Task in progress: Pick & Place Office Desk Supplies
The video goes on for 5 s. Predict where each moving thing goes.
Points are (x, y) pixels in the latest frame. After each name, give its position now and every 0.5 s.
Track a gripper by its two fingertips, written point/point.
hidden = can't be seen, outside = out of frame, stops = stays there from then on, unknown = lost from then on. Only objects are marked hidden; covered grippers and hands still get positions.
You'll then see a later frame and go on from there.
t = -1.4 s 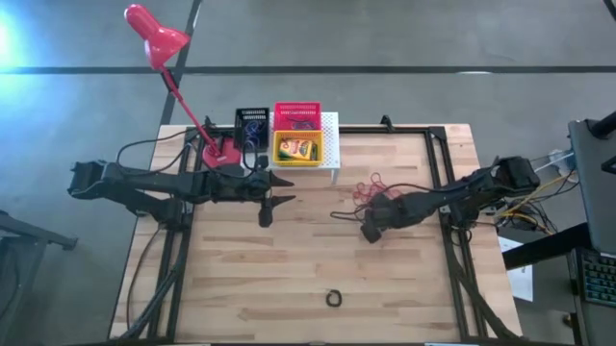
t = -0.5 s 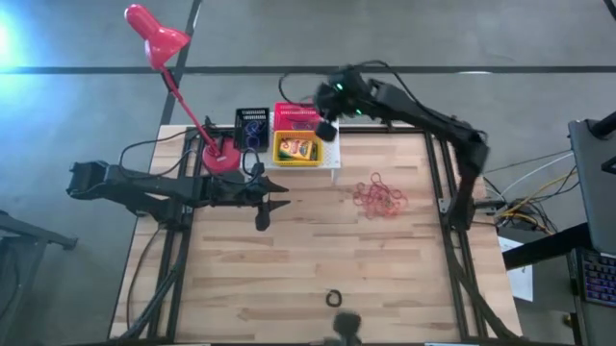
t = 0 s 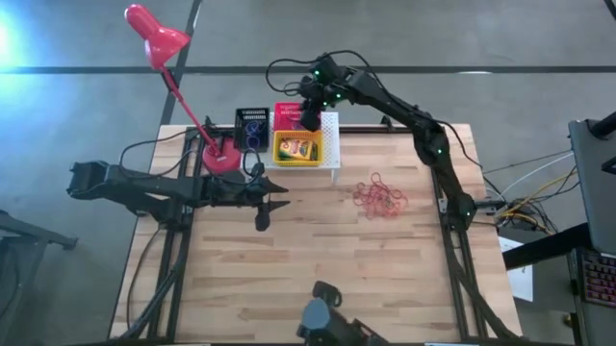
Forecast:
robot's right gripper: (299, 111)/(299, 110) (307, 102)/(311, 94) (345, 103)/(348, 96) (382, 120)/(385, 114) (387, 122)/(391, 116) (390, 147)/(394, 143) (394, 163)/(398, 159) (400, 191)/(404, 187) (400, 199)/(404, 195) (403, 198)/(403, 198) (380, 194)/(380, 194)

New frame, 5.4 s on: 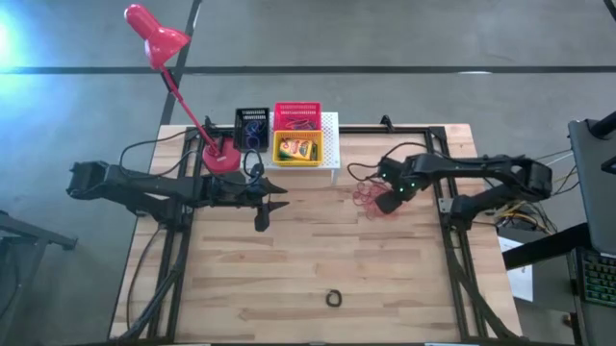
red rubber band: hidden hidden hidden hidden (393, 195) (393, 195) (393, 195) (393, 195) (393, 195) (393, 195) (358, 146)
robot's right gripper: (392, 204)/(396, 202) (391, 202)/(393, 201) (369, 188)/(369, 188) (295, 124)/(295, 123) (286, 119)/(288, 116) (328, 141)/(331, 133) (354, 154)/(358, 150) (372, 188)/(375, 185) (380, 197)/(384, 193) (379, 195)/(380, 195) (368, 163)/(368, 163)

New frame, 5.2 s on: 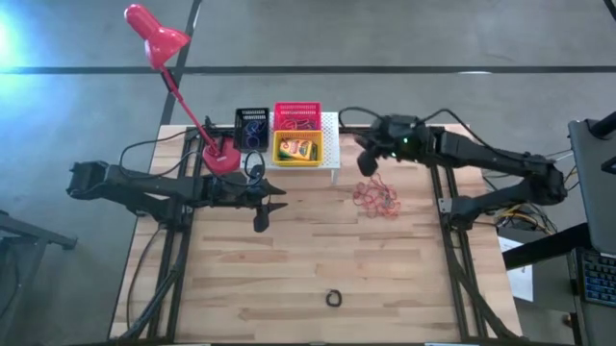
red rubber band: (358, 146) (304, 106) (297, 111) (295, 118) stops
robot's right gripper: (356, 141)/(356, 141) (310, 109)/(310, 109) (295, 120)/(295, 120) (320, 113)/(323, 108) (362, 158)/(364, 154) (376, 170)/(379, 168) (376, 185)/(384, 181) (376, 181)/(381, 178) (380, 173)/(380, 173) (375, 191)/(378, 189) (370, 193)/(373, 192)

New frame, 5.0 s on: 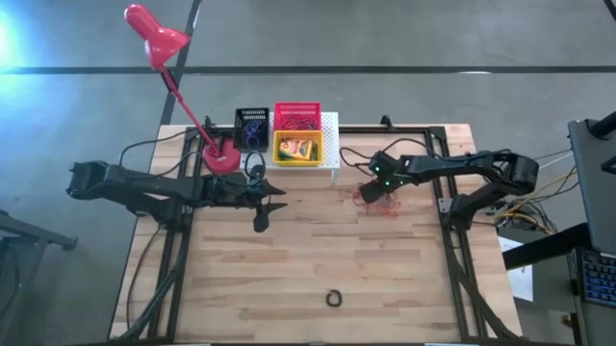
tangle of red rubber bands: (371, 199) (371, 199) (371, 199) (369, 199) (366, 198) (353, 241) (360, 240) (360, 240) (360, 239) (332, 177) (317, 157)
red rubber band: (364, 195) (364, 195) (364, 195) (363, 196) (362, 199) (349, 243) stops
robot's right gripper: (370, 193)/(373, 192) (367, 203)/(367, 203) (368, 201)/(374, 196) (365, 203)/(365, 203) (360, 191)/(360, 191) (353, 228)/(353, 228) (360, 227)/(364, 222) (364, 229)/(369, 223) (360, 220)/(360, 220) (331, 166)/(331, 166) (309, 99)/(309, 99)

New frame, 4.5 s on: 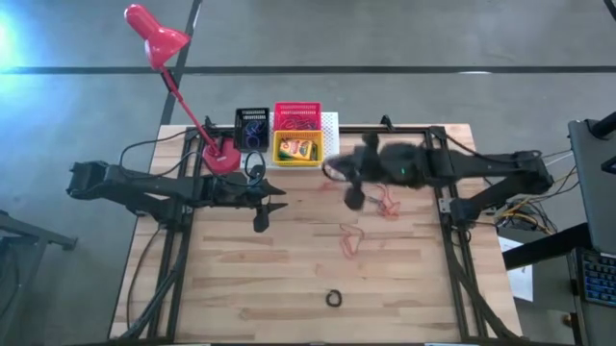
tangle of red rubber bands: (332, 177) (317, 157) (303, 137) (288, 117) (289, 119) (291, 121) (292, 122) (292, 122) (292, 121) (292, 116) (295, 116)
robot's right gripper: (331, 166)/(331, 166) (309, 99)/(309, 99) (298, 82)/(298, 81) (294, 106)/(294, 106) (304, 105)/(306, 102) (311, 139)/(311, 130) (309, 140)/(307, 133) (309, 142)/(308, 138) (309, 136)/(309, 136) (299, 114)/(299, 114) (306, 110)/(309, 105)

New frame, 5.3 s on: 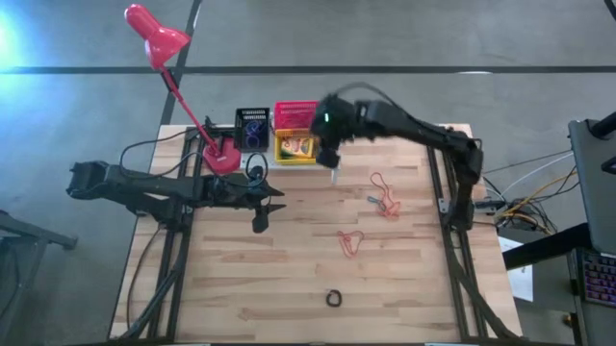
black hair tie: (334, 298) (334, 298) (334, 298) (332, 296) (320, 265) (305, 227) (298, 211) (296, 210) (294, 210) (280, 193) (258, 161)
robot's left gripper: (284, 195)/(285, 206) (284, 195)/(285, 206) (284, 195)/(285, 206) (284, 195)/(285, 206) (290, 191)/(291, 202) (274, 183)/(280, 192) (271, 187)/(276, 196) (286, 194)/(290, 207) (292, 201)/(293, 205) (285, 203)/(285, 204) (251, 147)/(252, 148)
robot's right gripper: (319, 140)/(321, 133) (335, 221)/(336, 218) (334, 289)/(332, 280) (329, 297)/(328, 292) (326, 238)/(327, 237) (313, 208)/(314, 207) (295, 202)/(296, 201) (295, 199)/(296, 198) (293, 204)/(294, 202) (296, 214)/(300, 202) (305, 215)/(309, 205)

